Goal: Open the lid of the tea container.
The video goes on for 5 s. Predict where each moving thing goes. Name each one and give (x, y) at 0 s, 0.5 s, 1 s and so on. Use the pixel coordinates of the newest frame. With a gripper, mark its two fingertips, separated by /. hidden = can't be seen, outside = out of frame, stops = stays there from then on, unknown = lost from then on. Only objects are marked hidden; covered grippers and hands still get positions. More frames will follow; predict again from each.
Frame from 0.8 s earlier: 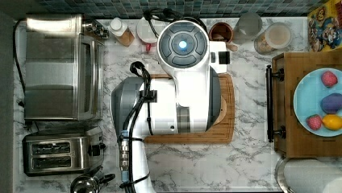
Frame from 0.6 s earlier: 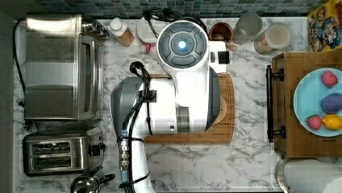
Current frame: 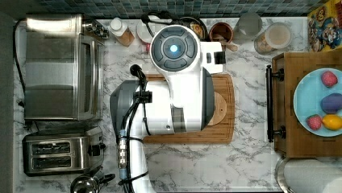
gripper: (192, 72)/(188, 68) (205, 97)/(198, 89) (228, 114)/(213, 94) (230, 118)/(216, 98) (220, 109)/(206, 91) (219, 115)/(206, 98) (223, 114)/(210, 96) (219, 114)/(206, 98) (219, 113)/(208, 97) (220, 111)/(214, 102) (223, 112)/(216, 104)

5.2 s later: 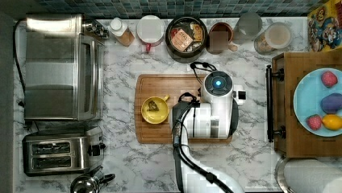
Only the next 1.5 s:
gripper: (220, 109)/(213, 101) (196, 98)/(186, 91) (196, 90)/(184, 83) (202, 88)/(190, 80)

